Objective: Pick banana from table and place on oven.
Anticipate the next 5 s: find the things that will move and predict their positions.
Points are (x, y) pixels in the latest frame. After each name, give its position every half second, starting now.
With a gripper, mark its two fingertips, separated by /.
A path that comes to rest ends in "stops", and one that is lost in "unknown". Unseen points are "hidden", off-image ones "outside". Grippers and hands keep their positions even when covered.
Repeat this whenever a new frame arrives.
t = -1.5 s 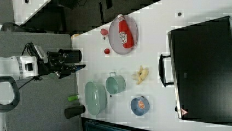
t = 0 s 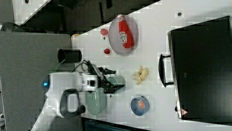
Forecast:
peeled yellow plush banana: (141, 75) (141, 75) (141, 76) (140, 76) (127, 76) (112, 76) (91, 71) (143, 74) (194, 76) (204, 73) (205, 71)
black two-finger robot gripper: (116, 72)/(125, 86) (122, 74)/(130, 85) (129, 76)/(136, 84) (133, 77)/(139, 83) (120, 78)/(125, 83) (105, 78)/(111, 83) (83, 74)/(90, 80) (132, 76)/(139, 84) (182, 78)/(188, 87) (188, 72)/(196, 86) (150, 71)/(160, 87)

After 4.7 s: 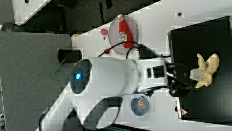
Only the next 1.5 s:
black two-finger robot gripper: (187, 69)/(196, 85) (121, 73)/(132, 89) (84, 72)/(95, 87) (70, 67)/(78, 83)

